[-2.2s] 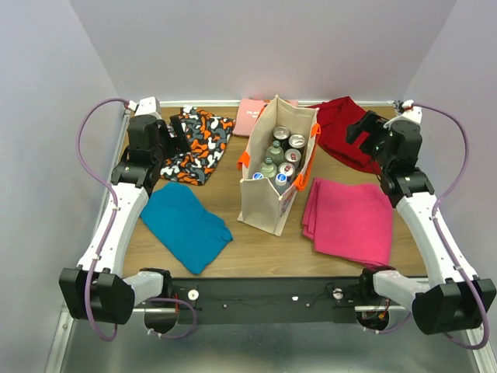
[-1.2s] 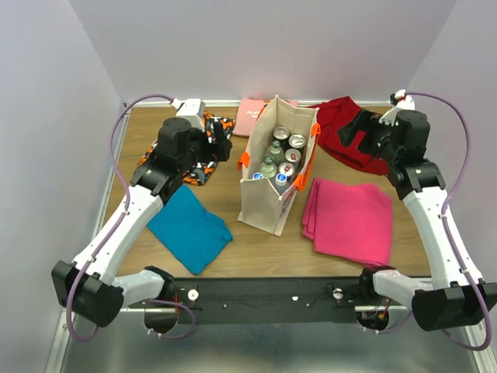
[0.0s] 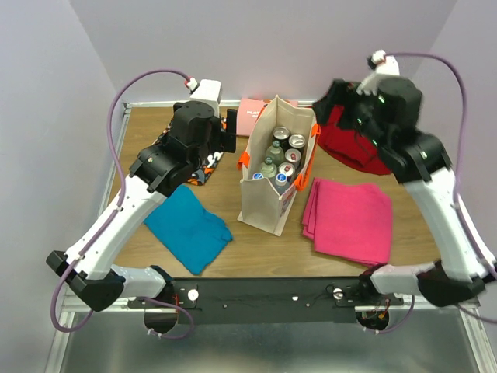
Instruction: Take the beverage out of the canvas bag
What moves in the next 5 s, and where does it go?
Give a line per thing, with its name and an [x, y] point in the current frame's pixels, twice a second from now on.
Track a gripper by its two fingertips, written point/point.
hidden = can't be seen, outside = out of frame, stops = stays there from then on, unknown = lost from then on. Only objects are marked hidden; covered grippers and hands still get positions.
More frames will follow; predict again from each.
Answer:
robot's left gripper: [200, 127]/[231, 132] [201, 121]/[233, 128] [206, 107]/[237, 114] [191, 127]/[223, 131] [190, 139]/[221, 142] [193, 142]/[224, 145] [196, 145]/[226, 149] [204, 160]/[232, 166] [220, 164]/[248, 171] [228, 178]/[254, 186] [224, 170]/[252, 178]
robot's right gripper: [315, 105]/[345, 107] [335, 126]/[362, 134] [316, 76]/[349, 81] [314, 116]/[346, 119] [316, 139]/[346, 141] [315, 144]/[345, 145] [311, 146]/[341, 146] [307, 149]/[336, 148] [304, 161]/[331, 159] [306, 170]/[333, 168] [298, 169]/[326, 168]

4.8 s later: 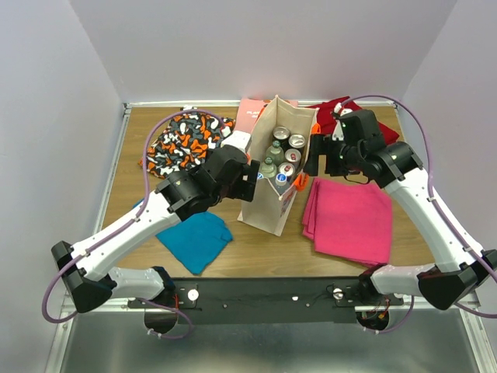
robot's left gripper: [225, 177]/[252, 185] [230, 156]/[260, 163] [230, 171]/[257, 179] [230, 178]/[255, 187] [229, 180]/[255, 192] [243, 138]/[270, 151] [250, 142]/[270, 155] [261, 147]/[276, 162] [254, 171]/[267, 184] stops
robot's right gripper: [304, 170]/[332, 168] [293, 172]/[321, 171] [287, 178]/[316, 176] [278, 194]/[306, 191] [271, 203]/[299, 198] [272, 204]/[301, 200] [273, 203]/[302, 200] [275, 202]/[304, 199] stops

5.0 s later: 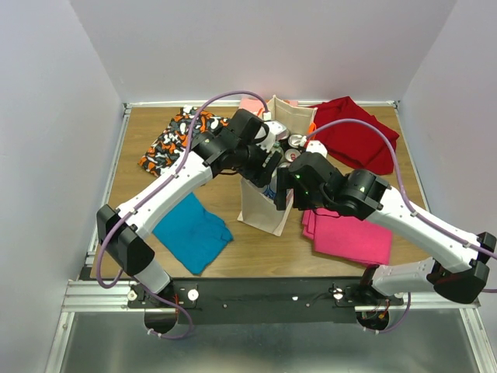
blue-label water bottle: [263, 192] [263, 192] [263, 192] [263, 192] [263, 192] [262, 190] [260, 186] [258, 181] [256, 179] [255, 174] [254, 167]
robot's left gripper: [253, 168]/[269, 181] [256, 170]/[272, 183] [253, 172]/[269, 185] [258, 176]/[264, 181] [258, 177]/[265, 182] [257, 173]/[263, 178] [255, 169]/[262, 174] [255, 160]/[262, 165] [254, 156]/[261, 161] [253, 150]/[261, 155] [249, 143]/[257, 149]

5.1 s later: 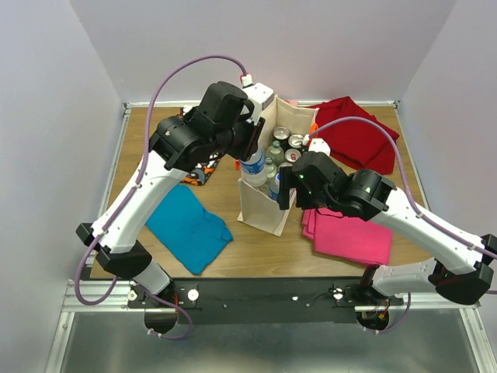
blue-label water bottle: [253, 166] [252, 156] [248, 143] [221, 127] [218, 128] [229, 129] [235, 133] stops
robot's left gripper: [248, 142]/[256, 148] [243, 133]/[252, 138] [235, 120]/[245, 125] [214, 93]/[225, 97] [207, 88]/[217, 90] [229, 96]/[238, 98] [233, 107]/[240, 109] [232, 107]/[239, 108] [228, 108]/[241, 111] [218, 102]/[242, 107] [218, 97]/[244, 105]
robot's right gripper: [279, 199]/[309, 196] [279, 199]/[309, 196] [279, 199]/[309, 196] [280, 199]/[310, 196] [279, 199]/[309, 195] [279, 196]/[310, 193] [278, 195]/[309, 192] [279, 194]/[310, 192] [279, 195]/[310, 192] [282, 197]/[313, 195] [290, 200]/[321, 199]

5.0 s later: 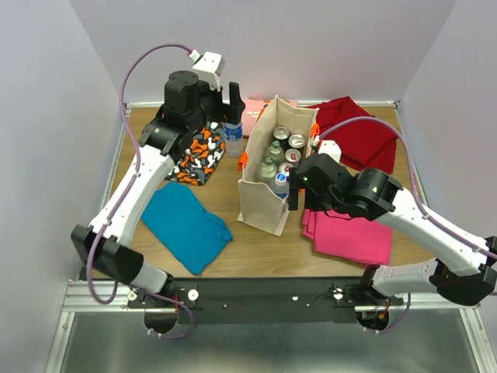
robot's left gripper: [218, 97]/[245, 105] [243, 124]/[269, 139] [262, 143]/[286, 161] [268, 151]/[291, 170] [269, 166]/[290, 182] [273, 172]/[294, 188] [274, 176]/[295, 192] [279, 179]/[292, 188] [282, 181]/[288, 186] stops
robot's right gripper: [290, 200]/[321, 199] [292, 182]/[323, 183] [297, 188]/[328, 190] [303, 193]/[333, 197] [319, 186]/[348, 192] [325, 185]/[355, 192] stops

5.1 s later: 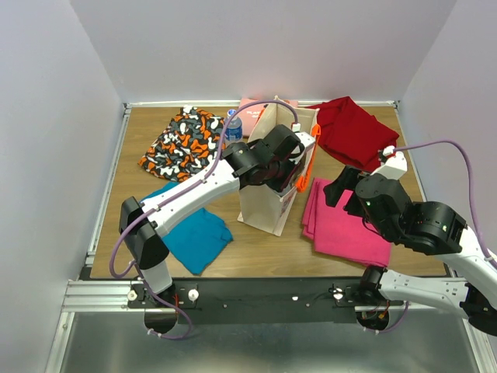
blue-label water bottle: [279, 194] [279, 190] [277, 189] [275, 187] [274, 185] [274, 182] [274, 179] [272, 176] [271, 172] [271, 165] [269, 160]
robot's left gripper: [281, 180]/[286, 184] [281, 174]/[286, 179] [278, 172]/[284, 176] [271, 169]/[277, 172] [270, 170]/[276, 173] [271, 164]/[278, 168] [269, 157]/[276, 161] [267, 159]/[273, 163] [266, 154]/[272, 158] [266, 143]/[272, 148] [265, 132]/[272, 137]

